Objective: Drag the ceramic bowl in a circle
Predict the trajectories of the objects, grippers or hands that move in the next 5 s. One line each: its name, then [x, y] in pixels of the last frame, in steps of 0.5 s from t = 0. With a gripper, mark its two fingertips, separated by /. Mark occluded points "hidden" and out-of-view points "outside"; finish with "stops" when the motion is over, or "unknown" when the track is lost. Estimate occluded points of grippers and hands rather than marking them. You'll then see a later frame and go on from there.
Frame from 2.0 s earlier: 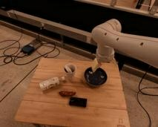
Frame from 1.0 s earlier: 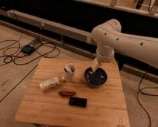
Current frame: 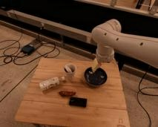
dark blue ceramic bowl: [96, 77] [96, 77] [96, 77] [96, 77] [96, 77] [96, 77] [96, 77] [101, 79] [107, 80] [101, 74] [95, 79]
robot's right gripper: [95, 72]/[113, 66] [89, 78]/[106, 72] [86, 85]/[101, 77] [85, 87]/[98, 79] [83, 90]/[95, 82] [84, 89]/[96, 82] [87, 87]/[93, 84] [91, 85]/[92, 84] [97, 80]/[98, 80] [91, 74]/[92, 74] [85, 79]/[86, 78]

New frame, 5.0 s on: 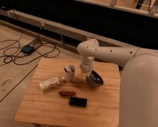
dark blue ceramic bowl: [95, 79] [102, 84] [107, 83] [104, 76] [95, 77] [94, 84] [103, 88] [109, 82] [100, 75] [93, 78] [99, 86]
robot's right gripper: [85, 79]/[86, 78] [91, 85]/[92, 84] [99, 82]/[100, 82] [94, 76]/[95, 76] [85, 77]/[86, 77] [82, 85]/[82, 84] [92, 90]/[93, 90] [99, 84]/[100, 84] [89, 77]/[90, 77] [82, 82]/[83, 81] [89, 92]/[89, 91]

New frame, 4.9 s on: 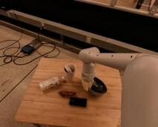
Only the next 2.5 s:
dark blue ceramic bowl: [97, 86] [106, 85] [104, 81] [102, 78] stops
robot's right gripper: [86, 90]/[87, 90] [95, 89]/[95, 89] [93, 83]/[94, 82] [91, 83]/[94, 80] stops

